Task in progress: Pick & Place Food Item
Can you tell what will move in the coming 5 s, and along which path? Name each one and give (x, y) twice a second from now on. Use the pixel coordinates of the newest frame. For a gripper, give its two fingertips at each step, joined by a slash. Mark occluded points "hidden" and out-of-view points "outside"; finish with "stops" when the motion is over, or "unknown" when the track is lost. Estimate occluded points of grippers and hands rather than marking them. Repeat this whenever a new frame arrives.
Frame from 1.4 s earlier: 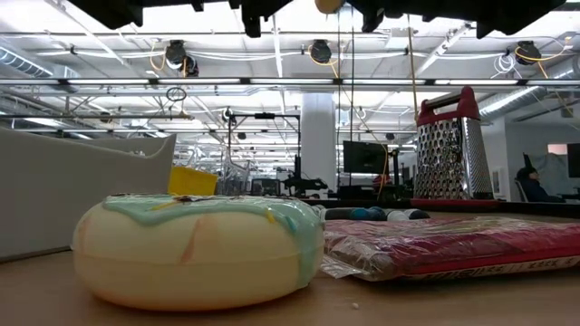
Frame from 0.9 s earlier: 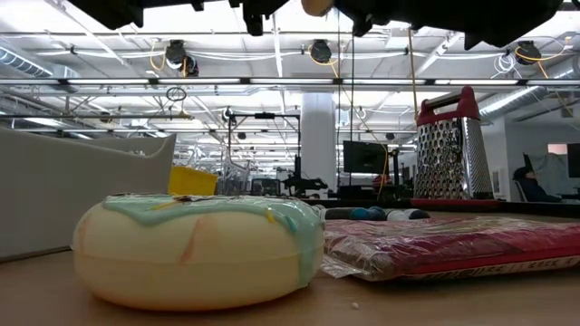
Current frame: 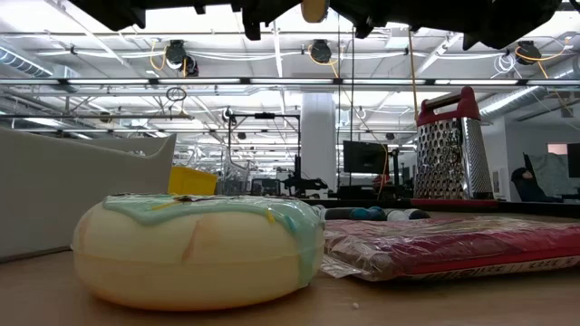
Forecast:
blue frosted toy donut: (314, 0) (286, 2) (257, 3) (217, 27) (179, 89) (175, 134) (174, 150) (174, 158) (178, 164) (187, 168) (195, 171)
robot's left gripper: outside outside outside (200, 15)/(200, 14) (182, 84)/(181, 83) (173, 131)/(173, 131) (174, 147)/(173, 144) (169, 164)/(170, 158) (171, 163)/(173, 143) (175, 152)/(176, 127) (208, 160)/(213, 153)
robot's right gripper: outside outside outside/(341, 4) (356, 3)/(352, 18) (354, 6)/(350, 20) stops

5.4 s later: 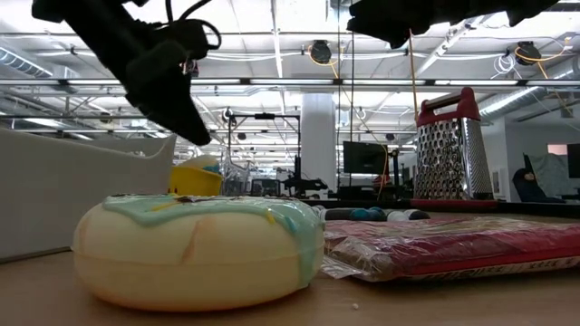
blue frosted toy donut: (197, 172) (198, 172) (198, 172) (191, 166) (184, 160) hidden hidden hidden hidden hidden hidden
yellow plastic container: (188, 191) (188, 191) (188, 191) (186, 191) (184, 191) (183, 191) (182, 191) (180, 191) (177, 192) stops
robot's left gripper: (201, 146)/(207, 144) (186, 173)/(194, 172) (186, 178)/(189, 177) (177, 151)/(177, 151) (168, 159)/(168, 159) (168, 180)/(167, 180) (160, 185)/(159, 185) (158, 179)/(158, 179) (155, 179)/(154, 179) (154, 179)/(153, 180) (167, 167)/(161, 169)

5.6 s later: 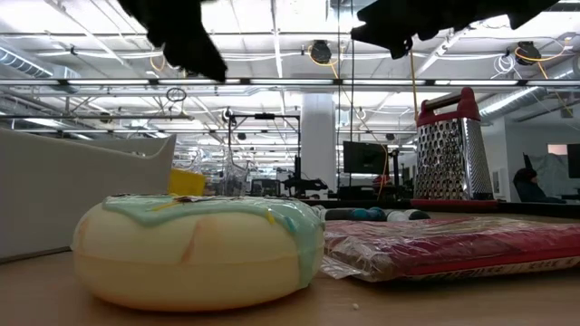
red microwave popcorn packet: (450, 248) (450, 248) (450, 248) (450, 248) (450, 248) (450, 248) (450, 249) (444, 239) (405, 166) (413, 67) (425, 65)
small purple bottle: (406, 219) (406, 219) (406, 219) (406, 219) (406, 219) (406, 219) (406, 219) (406, 219) hidden (459, 218) (493, 216)
small blue bottle: (360, 218) (360, 218) (360, 218) (360, 218) (360, 218) (360, 218) (360, 218) (360, 218) hidden (366, 218) (372, 218)
small dark green bottle: (382, 215) (382, 215) (382, 215) (382, 215) (382, 215) (382, 215) (382, 215) (382, 215) hidden (397, 214) (405, 214)
robot's left gripper: (226, 78)/(226, 66) outside (248, 29)/outside (254, 46)/(253, 19) (254, 48)/(254, 22) (254, 48)/(254, 23) (255, 47)/(254, 23) (255, 47)/(254, 23) (256, 44)/(255, 20) (269, 20)/outside (322, 34)/(326, 3)
robot's right gripper: (363, 18)/(355, 33) (387, 77)/(378, 90) (392, 83)/(382, 95) (414, 75)/(393, 91) (554, 173)/(521, 194) (535, 200)/(527, 224) (510, 213)/(507, 242) (487, 223)/(486, 224) (427, 83)/(427, 83) outside outside

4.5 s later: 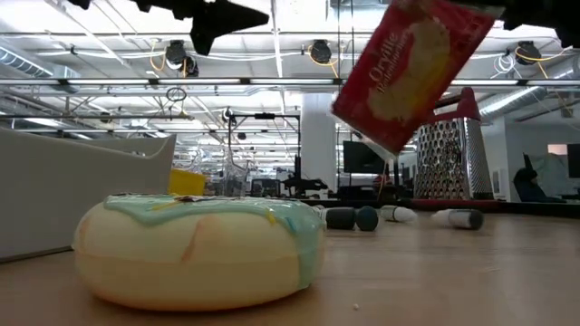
red microwave popcorn packet: (413, 67) (425, 65) (408, 82) (396, 96) (399, 95) (360, 75) (264, 59) (148, 54) (32, 50) (13, 45) (4, 46)
small purple bottle: (459, 218) (493, 216) (496, 216) stops
robot's left gripper: (269, 20)/outside (322, 34)/(326, 3) (376, 33)/outside (394, 37)/(407, 6) (403, 14)/(403, 13) (364, 3)/(364, 3) outside outside outside outside outside
robot's right gripper: outside outside outside outside (398, 1)/(398, 1) outside outside/(408, 4) stops

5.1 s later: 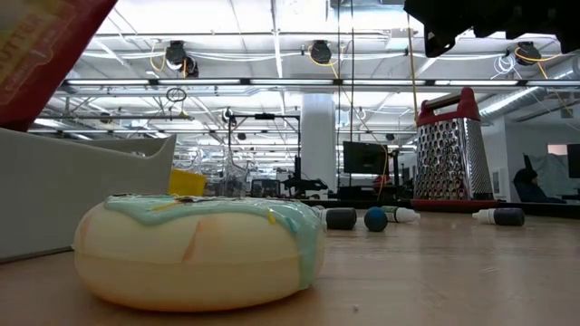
red microwave popcorn packet: (3, 47) (23, 54) (43, 60) (56, 80) (89, 167) stops
robot's left gripper: outside outside outside outside outside outside outside (202, 27)/(199, 6) (206, 41)/(205, 21) (206, 42)/(205, 22) (205, 49)/(204, 30)
robot's right gripper: outside/(408, 3) outside/(408, 5) outside/(408, 5) outside/(408, 5) outside/(408, 7) outside/(408, 6) outside outside outside outside outside

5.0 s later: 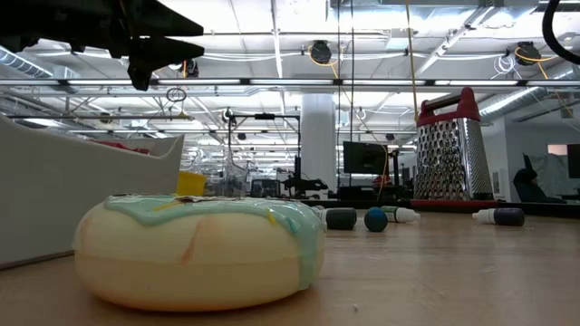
red microwave popcorn packet: hidden hidden hidden hidden hidden (578, 217) (518, 210) (497, 248) (497, 248) (497, 249) (489, 259)
robot's right gripper: outside outside outside outside outside outside outside (496, 25)/(496, 26) (578, 103)/(540, 160) (576, 181)/(571, 233) outside

